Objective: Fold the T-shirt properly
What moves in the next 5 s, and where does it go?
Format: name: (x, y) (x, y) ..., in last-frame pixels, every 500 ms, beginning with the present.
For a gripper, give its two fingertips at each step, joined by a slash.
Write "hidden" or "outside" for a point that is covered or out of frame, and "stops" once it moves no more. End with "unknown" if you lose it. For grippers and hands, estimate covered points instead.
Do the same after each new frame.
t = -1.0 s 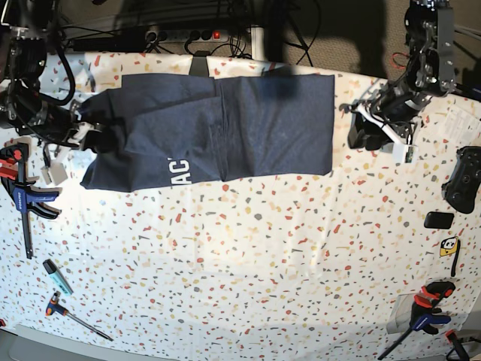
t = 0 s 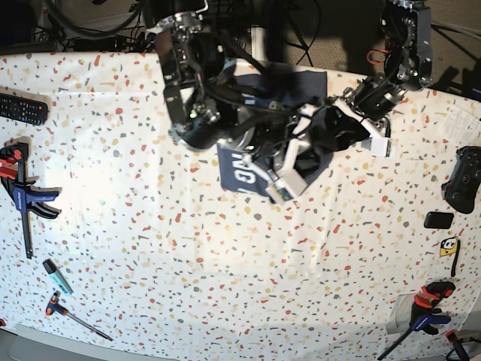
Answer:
navy T-shirt with white lettering: (274, 132) (280, 129) (286, 126) (291, 123) (291, 123) (289, 127) (274, 165) (269, 162) (264, 160) stops
robot's left gripper: (325, 134)/(312, 130) (327, 135)/(314, 131) (385, 160)/(371, 155) (348, 128)/(348, 128) (320, 92)/(320, 92) (323, 100)/(323, 100) (320, 168)/(319, 168) (307, 217)/(307, 217) (308, 224)/(308, 224) (363, 202)/(363, 202) (410, 112)/(410, 112)
robot's right gripper: (349, 149)/(347, 151) (367, 125)/(360, 133) (399, 132)/(389, 149) (320, 171)/(320, 171) (276, 166)/(276, 166) (267, 166)/(267, 166) (240, 166)/(240, 166) (250, 138)/(250, 138) (241, 160)/(241, 160) (179, 147)/(179, 147) (152, 72)/(152, 72)

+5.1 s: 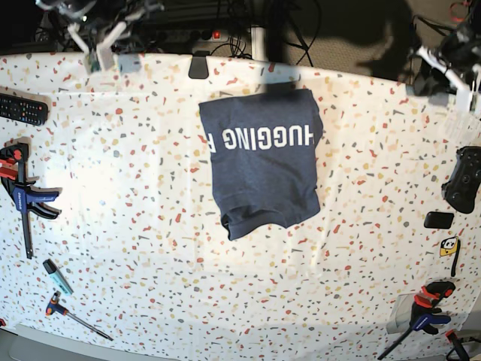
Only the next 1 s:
robot's left gripper: (415, 89)/(415, 89) outside outside
robot's right gripper: (152, 48)/(152, 48) outside outside

